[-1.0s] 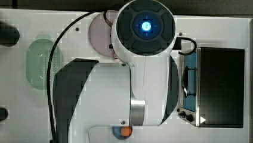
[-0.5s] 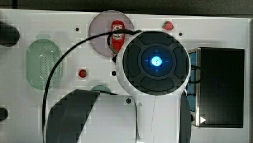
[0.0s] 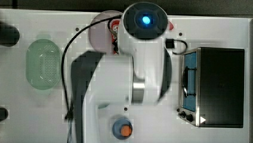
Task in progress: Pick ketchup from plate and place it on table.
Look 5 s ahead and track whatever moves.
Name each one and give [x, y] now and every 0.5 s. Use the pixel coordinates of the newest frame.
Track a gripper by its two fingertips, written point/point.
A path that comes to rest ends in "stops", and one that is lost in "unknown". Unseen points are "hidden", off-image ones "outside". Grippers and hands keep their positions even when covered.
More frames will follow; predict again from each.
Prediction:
gripper: [141, 68]/[122, 53] [135, 63]/[117, 55] [131, 54]/[113, 50] [130, 43]/[113, 40] [127, 40]/[112, 38] [127, 40]/[113, 38] [128, 38]/[116, 36] [129, 44]/[117, 42] [141, 37]/[125, 33] [155, 68]/[140, 62] [146, 87]/[134, 82]

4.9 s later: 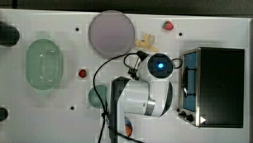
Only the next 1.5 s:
gripper: [149, 81]/[136, 76] [142, 91]/[130, 86] [144, 86]/[128, 81] [149, 71]/[131, 61]

